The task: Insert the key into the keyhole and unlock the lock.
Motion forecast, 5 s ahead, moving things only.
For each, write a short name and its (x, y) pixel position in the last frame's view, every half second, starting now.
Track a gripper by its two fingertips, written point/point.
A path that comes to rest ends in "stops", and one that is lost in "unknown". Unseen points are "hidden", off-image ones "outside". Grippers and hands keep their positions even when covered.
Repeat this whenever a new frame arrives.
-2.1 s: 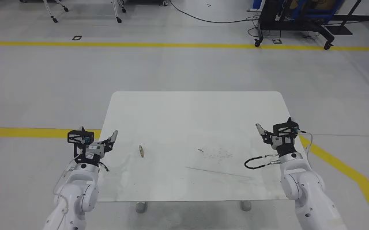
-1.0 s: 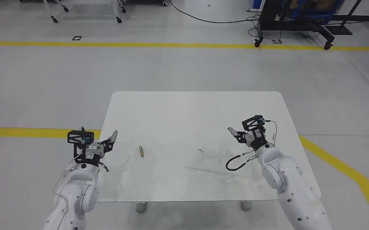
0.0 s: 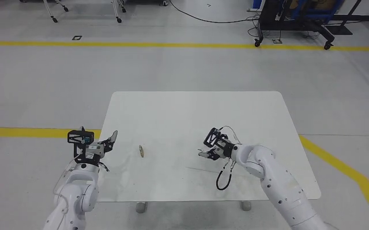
small silver key: (201, 150) hidden hidden (201, 140) (198, 138) (193, 133) (189, 129) (190, 127) (195, 125) (190, 129) (183, 134)
robot's left gripper: (83, 128)/(120, 132) (83, 128)/(120, 132) (83, 128)/(120, 132) (83, 128)/(120, 132) (83, 128)/(120, 132) (118, 124)/(148, 133) (156, 120)/(176, 128) (157, 121)/(173, 127) (169, 126)/(158, 126) (175, 130)/(168, 134) (179, 132)/(176, 137)
robot's right gripper: (199, 156)/(214, 130) (197, 159)/(205, 138) (198, 148)/(198, 148) (197, 142)/(197, 141) (201, 137)/(201, 136) (196, 133)/(196, 133) (191, 122)/(191, 121) (192, 122)/(192, 122) (200, 119)/(200, 119) (192, 125)/(191, 125) (184, 128)/(184, 128)

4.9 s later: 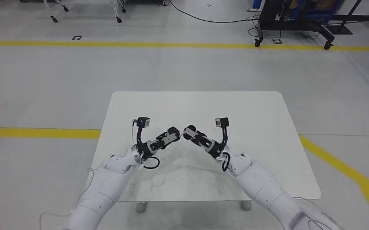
small silver key: (183, 135) (183, 134) (182, 133) (182, 132) (181, 128) (182, 130) (185, 138) (188, 147) (190, 151) (190, 151) (199, 147)
robot's left gripper: (178, 131)/(173, 137) (183, 133)/(182, 136) (182, 132)/(182, 133) (182, 132)/(182, 132) (179, 127)/(179, 127) (179, 127)/(179, 127) (185, 142)/(185, 142) (190, 151)/(190, 151) (190, 150)/(190, 150) (189, 150)/(189, 150) (187, 145)/(189, 148)
robot's right gripper: (185, 129)/(185, 129) (182, 129)/(182, 129) (185, 125)/(185, 125) (183, 127)/(183, 127) (183, 129)/(184, 128) (186, 132)/(187, 128) (192, 153)/(194, 144) (189, 154)/(190, 151) (190, 151)/(190, 151) (192, 150)/(192, 149) (197, 147)/(197, 147)

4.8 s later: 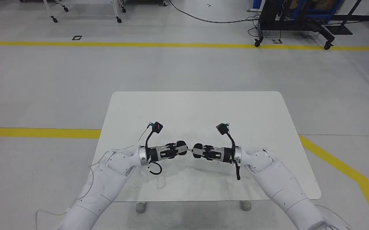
small silver key: (190, 150) (212, 142) stops
brass padlock: hidden hidden (141, 151) (141, 151) (141, 151) (141, 151) (141, 151) (141, 149) (143, 143) (145, 145) (146, 147)
robot's left gripper: (188, 147)/(188, 147) (182, 144)/(187, 151) (158, 125)/(174, 140) (121, 149)/(152, 158) (131, 147)/(159, 155) (136, 150)/(150, 152) (139, 148)/(147, 150) (143, 149)/(143, 149) (144, 145)/(144, 145) (146, 144)/(147, 145) (145, 145)/(150, 147)
robot's right gripper: (192, 150)/(192, 150) (214, 143)/(214, 143) stops

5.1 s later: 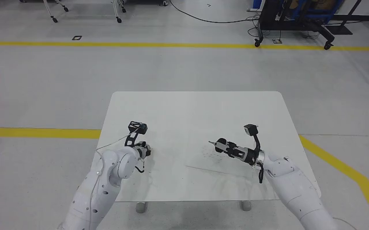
small silver key: (212, 143) (212, 143) (212, 143) (212, 143) (212, 143) (211, 143) (205, 143) (199, 144) (195, 144) (193, 144) (198, 138)
brass padlock: (146, 148) (164, 145) (170, 145) (171, 144) (174, 142) (178, 139) (182, 134) (187, 129) (190, 125) stops
robot's left gripper: (147, 147)/(148, 147) (156, 142)/(156, 142) (171, 140)/(172, 140) (169, 139)/(169, 139) (180, 135)/(180, 135) (180, 134)/(180, 134) (188, 125)/(188, 125) (184, 121)/(184, 121) (191, 121)/(191, 121) stops
robot's right gripper: (215, 143)/(215, 143) (215, 143)/(215, 143) (215, 143)/(215, 143) (215, 143)/(215, 143) (215, 143)/(215, 143) (215, 143)/(215, 143) (215, 143)/(215, 143) (203, 148)/(203, 148) (195, 146)/(195, 146) (200, 139)/(200, 140) (200, 139)/(200, 139)

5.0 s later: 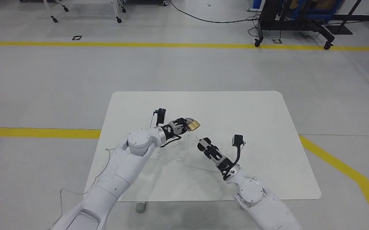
small silver key: (198, 138) (200, 135) (202, 134) (202, 132) (202, 131) (203, 131) (203, 131) (202, 132) (204, 133) (206, 131) (201, 133)
brass padlock: (193, 124) (195, 126) (196, 127) (197, 128) (197, 127) (197, 126) (198, 126) (197, 126) (199, 127) (201, 126) (198, 125)
robot's left gripper: (193, 120)/(193, 120) (196, 123)/(196, 122) (196, 123)/(196, 123) (197, 124)/(197, 124) (198, 124)/(198, 124) (196, 122)/(196, 122) (198, 121)/(198, 121) (198, 121)/(199, 121) (200, 123)/(200, 122) (201, 122)/(201, 122) (199, 119)/(199, 119)
robot's right gripper: (200, 139)/(200, 139) (202, 136)/(202, 136) (203, 134)/(203, 134) (204, 133)/(204, 133) (204, 130)/(204, 131) (203, 128)/(208, 138) (213, 125)/(200, 144) (203, 132)/(201, 135) (203, 133)/(203, 133) (208, 132)/(208, 132) (211, 131)/(209, 134)

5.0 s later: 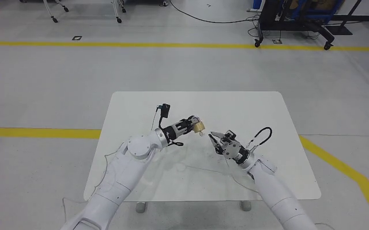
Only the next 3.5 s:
small silver key: (201, 133) (200, 133) (202, 134) (207, 133) (201, 138) (212, 155) stops
brass padlock: (198, 125) (197, 125) (199, 127) (201, 128) (199, 131) (208, 147) stops
robot's left gripper: (199, 119)/(199, 119) (199, 119)/(199, 119) (201, 121)/(201, 121) (202, 121)/(202, 121) (197, 119)/(197, 119) (208, 141)/(209, 141) (201, 139)/(215, 137) (158, 105)/(182, 105)
robot's right gripper: (211, 131)/(209, 134) (206, 132)/(198, 143) (204, 130)/(200, 135) (209, 130)/(209, 130) (224, 122)/(212, 134) (282, 115)/(262, 129) (282, 115)/(262, 129) (315, 101)/(282, 105)

